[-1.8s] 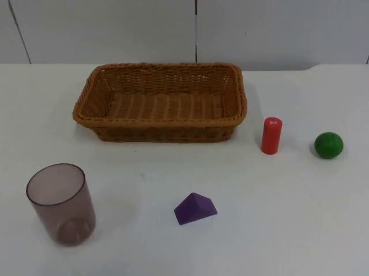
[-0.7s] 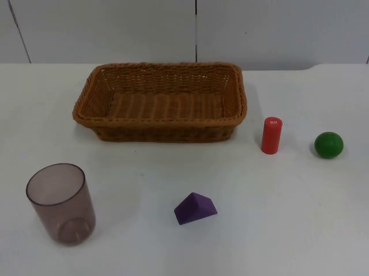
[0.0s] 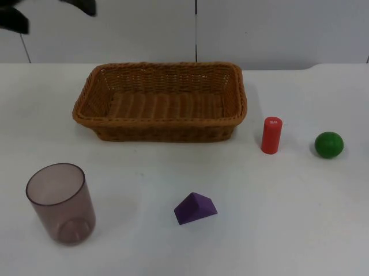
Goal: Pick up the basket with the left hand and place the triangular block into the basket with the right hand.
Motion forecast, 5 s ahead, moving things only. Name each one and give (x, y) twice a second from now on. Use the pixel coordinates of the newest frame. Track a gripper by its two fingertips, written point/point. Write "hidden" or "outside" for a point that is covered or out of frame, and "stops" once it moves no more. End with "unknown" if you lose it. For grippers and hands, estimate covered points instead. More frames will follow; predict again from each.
brown wicker basket: (160, 102) (160, 102) (160, 102) (160, 102) (160, 102) (161, 101) (163, 101) (164, 103) (159, 95) (161, 31) (127, 18)
robot's left gripper: (49, 31)/(101, 19) (86, 58)/(132, 49) (66, 76)/(109, 68) (74, 103)/(115, 97) (74, 110)/(115, 105) (75, 109)/(108, 106) (91, 108)/(98, 107) (98, 111)/(104, 110) (77, 95)/(83, 94) (59, 32)/(67, 29) (20, 26)/(27, 21)

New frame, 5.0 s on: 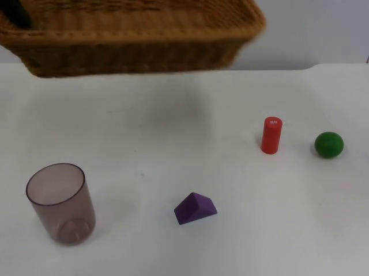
brown wicker basket: (127, 18) (88, 5) (91, 7) (92, 8) (92, 8) (92, 9) (92, 8) (100, 10) (134, 24) (175, 40) (207, 38)
purple triangular block: (195, 209) (195, 209) (195, 209) (195, 209) (195, 209) (195, 209) (196, 206) (208, 179) (253, 93) (299, 8) (274, 27)
robot's left gripper: (20, 26)/(27, 21) outside outside outside outside outside outside outside outside (74, 45)/(82, 41) (119, 47)/(126, 43)
robot's right gripper: outside (346, 119)/(367, 85) (253, 180)/(258, 140) (212, 194)/(209, 152) (209, 222)/(204, 179) (199, 225)/(195, 183) (200, 219)/(199, 201) (205, 191)/(209, 178) (255, 195)/(261, 180) outside (261, 15)/(280, 10)

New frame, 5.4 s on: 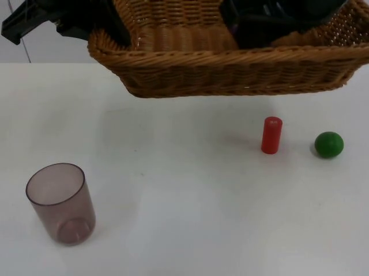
brown wicker basket: (233, 37) (234, 37) (234, 37) (234, 38) (232, 41) (221, 50) (203, 63) (184, 76) (180, 85) (184, 92) (185, 103)
purple triangular block: (254, 41) (257, 41) (256, 40) (255, 41) (256, 46) (243, 55) (222, 68) (202, 82) (194, 89) (196, 94) (196, 104)
robot's left gripper: (123, 45)/(130, 40) (123, 45)/(130, 40) (123, 45)/(130, 40) (123, 45)/(130, 40) (123, 45)/(130, 40) (119, 48)/(127, 44) (111, 47)/(118, 43) (94, 83)/(100, 79) (107, 84)/(112, 80) (112, 109)/(117, 105) (112, 120)/(117, 116)
robot's right gripper: (253, 40)/(272, 36) (258, 25)/(291, 17) outside outside outside outside outside outside outside outside outside

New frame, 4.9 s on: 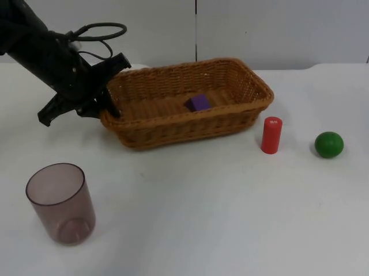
robot's left gripper: (114, 119)/(119, 115) (112, 128)/(120, 124) (86, 95)/(132, 80) outside outside outside outside outside stops

